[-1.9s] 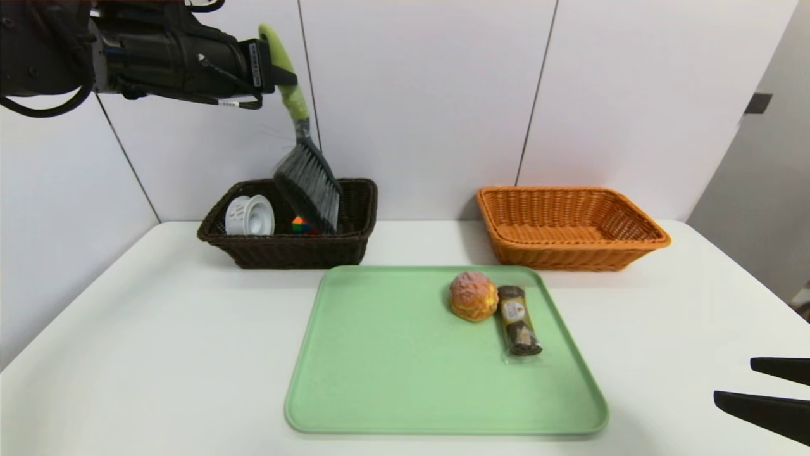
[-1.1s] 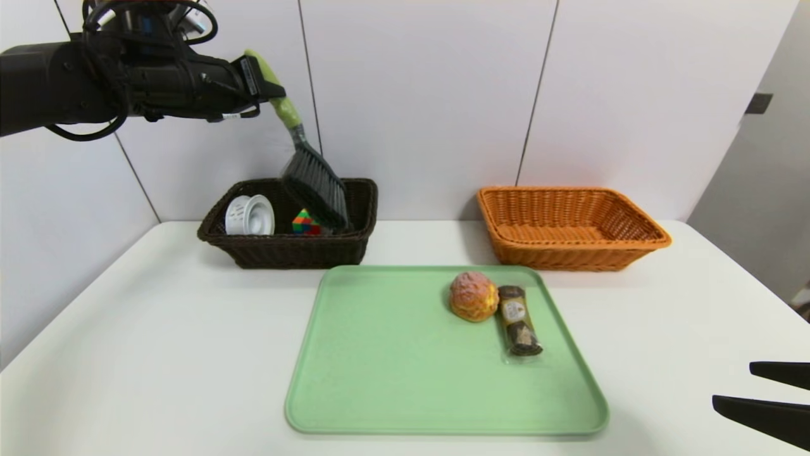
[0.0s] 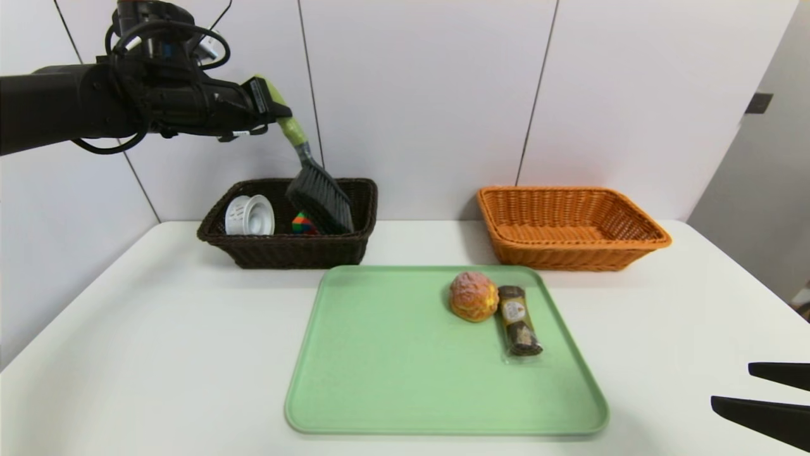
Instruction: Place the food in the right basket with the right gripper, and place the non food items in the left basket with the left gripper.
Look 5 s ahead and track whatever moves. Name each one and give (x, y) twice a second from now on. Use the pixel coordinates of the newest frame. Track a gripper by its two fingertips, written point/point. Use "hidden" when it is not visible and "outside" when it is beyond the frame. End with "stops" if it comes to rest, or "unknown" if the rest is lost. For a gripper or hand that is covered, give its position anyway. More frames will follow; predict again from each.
green-handled brush: (310, 168) (314, 183) (305, 206) (301, 213) stops
colorful puzzle cube: (306, 224) (302, 224) (284, 224) (277, 224) stops
robot's left gripper: (282, 117)/(289, 113) (278, 122)/(296, 112) (266, 122)/(297, 103) (256, 107)/(294, 86) (282, 125)/(332, 117) (320, 171)/(380, 173) (289, 266)/(353, 287) (241, 280)/(305, 314) (215, 246)/(281, 280) (196, 234)/(261, 270) (196, 235)/(261, 271)
robot's right gripper: (719, 406)/(753, 371) (719, 407)/(753, 371) (719, 406)/(753, 371) (720, 404)/(753, 369) (718, 394)/(752, 360) (718, 387)/(753, 354) (684, 337)/(721, 309) (590, 274)/(628, 253) (520, 271)/(560, 251) (489, 290)/(529, 265) (479, 304)/(516, 271)

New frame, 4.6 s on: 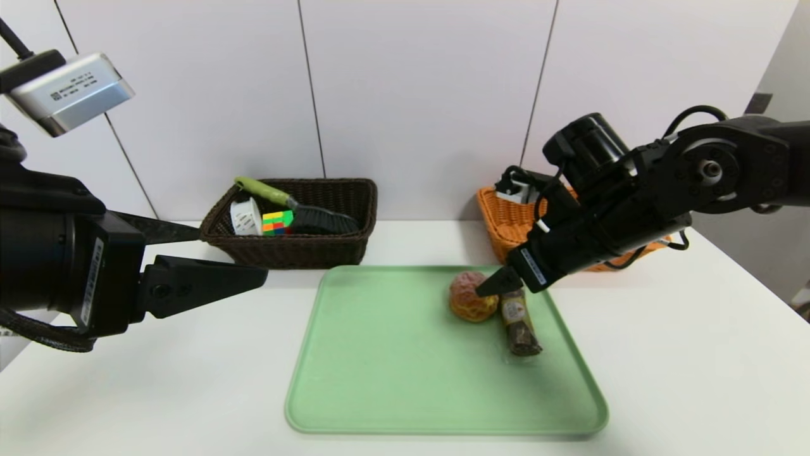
round cream puff: (473, 296) (473, 296) (473, 296) (472, 297) (470, 283) (494, 226) (534, 184) (550, 198) (523, 225) (515, 219) (511, 217)
robot's right gripper: (484, 293)/(524, 267) (479, 306)/(515, 272) (463, 312)/(498, 275) (466, 311)/(488, 288) (472, 297)/(484, 285) (496, 229)/(510, 219) (541, 184)/(556, 176) (551, 204)/(570, 197) (547, 216)/(581, 204) (552, 208)/(594, 194) (567, 202)/(613, 187)

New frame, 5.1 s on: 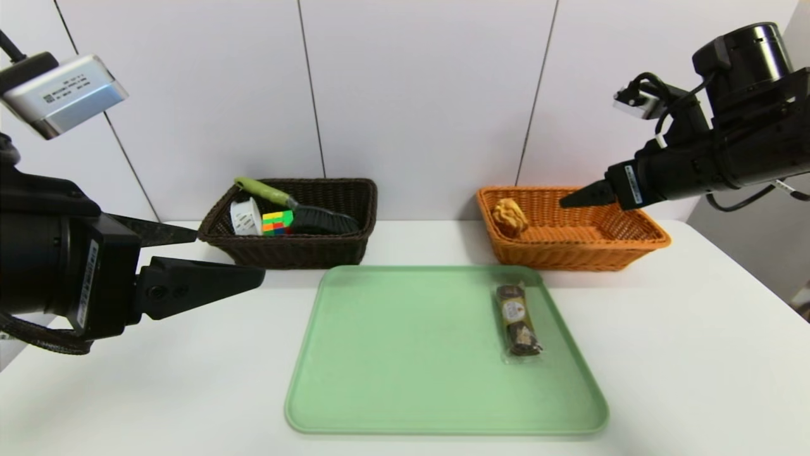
wrapped chocolate cake: (518, 322) (518, 322) (518, 322) (518, 322) (518, 322) (518, 322) (518, 321) (521, 317) (527, 304) (556, 230) (593, 174)
robot's right gripper: (568, 204)/(613, 189) (574, 252)/(617, 229) (551, 304)/(591, 273) (518, 322)/(565, 298) (500, 316)/(553, 301) (492, 329)/(543, 313) (489, 334)/(538, 316) (505, 328)/(524, 321) (515, 315)/(520, 313) (542, 238)/(547, 236) (589, 175)/(593, 170)

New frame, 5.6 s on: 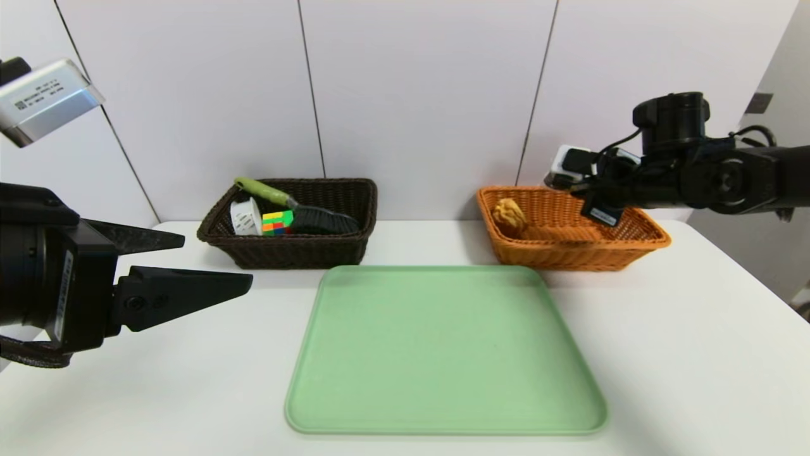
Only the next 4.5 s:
wrapped chocolate cake: (580, 194) (556, 221) stops
robot's left gripper: (180, 241)/(245, 277) (176, 240)/(242, 274) (168, 237)/(234, 270) (153, 238)/(220, 266) (115, 245)/(188, 262) (5, 239)/(103, 241) outside/(47, 339) outside/(2, 452) outside outside
robot's right gripper: (581, 192)/(582, 187) (563, 212)/(573, 189) (568, 199)/(590, 163) (589, 187)/(634, 161) (636, 208)/(701, 208) (713, 218)/(793, 220) outside outside outside outside

